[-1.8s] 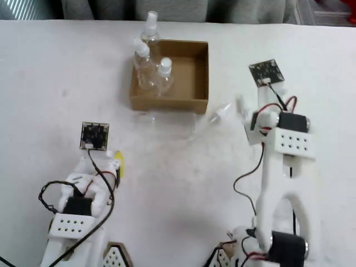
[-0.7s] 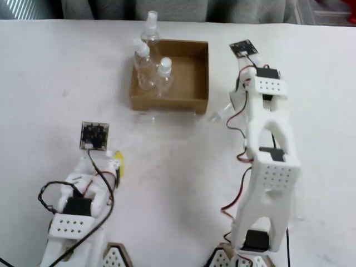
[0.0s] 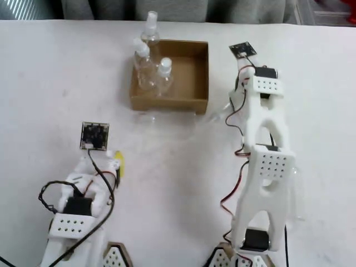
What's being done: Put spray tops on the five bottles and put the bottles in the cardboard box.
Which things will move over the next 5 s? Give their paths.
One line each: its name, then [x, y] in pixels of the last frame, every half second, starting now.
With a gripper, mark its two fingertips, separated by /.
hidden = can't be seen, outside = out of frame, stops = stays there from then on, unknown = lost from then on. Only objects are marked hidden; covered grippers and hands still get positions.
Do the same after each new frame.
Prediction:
white spray top with tube: hidden hidden [218, 125] [201, 141] [184, 158] [166, 174] stops
left gripper: [111, 152]/[118, 151] [111, 152]/[118, 151] [111, 152]/[118, 151] [109, 153]/[116, 152] [106, 154]/[113, 153] [103, 155]/[110, 154] [112, 139]/[124, 139] [127, 131]/[148, 136] [145, 136]/[168, 147] [153, 142]/[175, 152] [157, 148]/[179, 157]
right gripper: [234, 111]/[249, 106] [238, 102]/[249, 101] [211, 113]/[222, 112] [194, 130]/[205, 127] [176, 146]/[188, 142] [159, 162]/[171, 157] [230, 145]/[247, 145] [281, 161]/[297, 168] [315, 186]/[327, 198] [312, 198]/[322, 211] [311, 199]/[322, 212]

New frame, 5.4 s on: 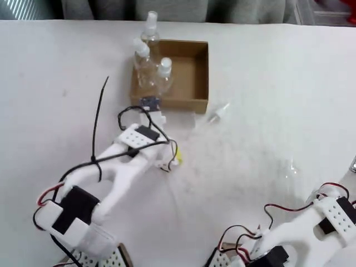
white spray top with tube: [167, 173] [166, 173] [165, 173] [164, 173] [163, 173] [163, 173] [163, 173] [163, 173] [163, 173] [160, 170] [156, 167]
clear plastic bottle: [291, 190] [291, 190] [291, 190] [291, 190] [291, 190] hidden hidden [290, 188] [282, 167] [258, 142] [244, 125]
left gripper: [158, 152]/[181, 160] [161, 156]/[179, 162] [162, 156]/[175, 161] [162, 157]/[176, 161] [161, 157]/[176, 161] [161, 156]/[175, 161] [161, 156]/[175, 161] [161, 156]/[175, 161] [161, 156]/[175, 161] [157, 154]/[171, 158] [153, 151]/[168, 155]
right gripper: [311, 199]/[322, 212] [311, 199]/[322, 212] [311, 199]/[322, 212] [307, 194]/[320, 206] [289, 182]/[309, 192] [277, 177]/[303, 184] [274, 178]/[303, 185] [274, 176]/[302, 182] [269, 154]/[294, 160] [245, 131]/[270, 133] [229, 111]/[255, 111]

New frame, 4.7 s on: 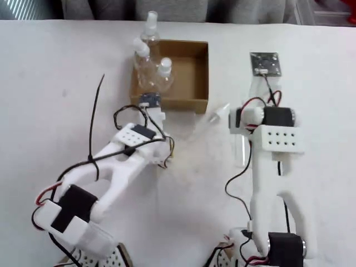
white spray top with tube: [157, 169] [155, 166] [155, 166] [154, 160] [151, 131] [153, 100] [163, 67] [177, 51] [195, 47] [205, 51] [206, 63]
clear plastic bottle: [245, 135] [243, 119] [232, 117] [222, 117] [224, 122] [222, 126] [214, 129] [208, 130] [202, 131] [199, 132] [199, 132]
left gripper: [155, 152]/[169, 156] [152, 150]/[167, 154] [152, 150]/[167, 154] [151, 145]/[166, 149] [146, 119]/[161, 121] [145, 88]/[163, 90] [153, 50]/[176, 53] [168, 33]/[192, 37] [187, 29]/[210, 34] [198, 35]/[220, 40] [199, 48]/[220, 54]
right gripper: [232, 123]/[258, 124] [227, 103]/[253, 102] [217, 103]/[243, 101] [208, 104]/[233, 101] [211, 109]/[235, 108] [208, 113]/[233, 114] [200, 117]/[224, 117] [193, 120]/[217, 119] [188, 123]/[212, 121] [185, 124]/[209, 122] [185, 124]/[209, 122]

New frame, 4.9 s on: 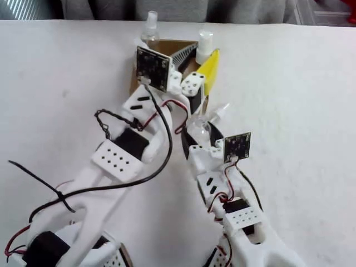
white spray top with tube: [205, 59] [209, 81] [206, 92] [204, 103] [205, 105] [207, 108] [211, 110] [212, 111] [215, 110] [216, 110] [219, 107]
clear plastic bottle: [199, 132] [199, 132] [199, 132] [199, 132] [200, 132] [203, 131] [208, 130] [210, 130] [211, 130] [211, 129] [212, 123]
left gripper: [198, 43]/[219, 49] [205, 66]/[224, 73] [202, 80]/[219, 87] [200, 93]/[215, 101] [201, 94]/[216, 103] [204, 97]/[218, 107] [207, 100]/[222, 110] [206, 100]/[234, 120] [199, 98]/[229, 119] [189, 98]/[221, 119] [152, 111]/[184, 124]
right gripper: [185, 124]/[209, 122] [185, 124]/[209, 122] [185, 124]/[209, 122] [185, 124]/[209, 122] [185, 124]/[210, 122] [189, 122]/[214, 121] [194, 121]/[219, 118] [195, 120]/[220, 117] [196, 120]/[221, 117] [196, 119]/[221, 117] [197, 113]/[225, 112]

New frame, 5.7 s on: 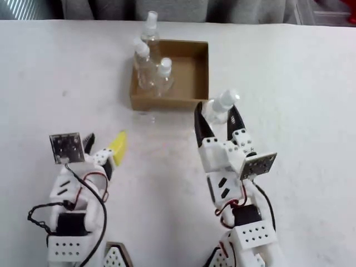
white spray top with tube: [224, 103] [227, 85] [211, 59] [198, 51] [204, 33] [205, 28] [206, 25] [204, 28] stops
clear plastic bottle: [215, 114] [213, 97] [201, 76] [192, 69] [197, 54] [198, 48] stops
left gripper: [93, 133]/[124, 131] [90, 133]/[101, 132] [90, 135]/[97, 134] stops
right gripper: [200, 102]/[231, 103] [197, 82]/[227, 74] [186, 60]/[219, 58] [177, 55]/[207, 53] [184, 41]/[209, 39] [186, 35]/[209, 35] [187, 32]/[210, 32] stops

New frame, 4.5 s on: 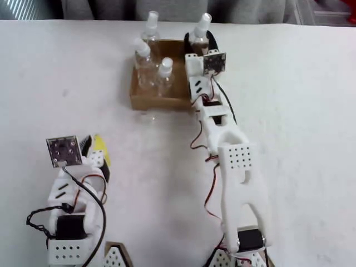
white spray top with tube: [202, 28] [202, 28] [203, 24] [205, 21] [204, 28] [205, 29] [205, 29] [205, 29] [206, 30] [207, 31] [209, 31]
right gripper: [187, 32]/[208, 31] [187, 32]/[208, 30] [187, 28]/[209, 27] [188, 25]/[211, 24] [188, 33]/[209, 32] [188, 35]/[209, 34] [188, 36]/[210, 35] [188, 37]/[211, 35] [188, 37]/[211, 35] [189, 36]/[213, 35] [190, 36]/[215, 35]

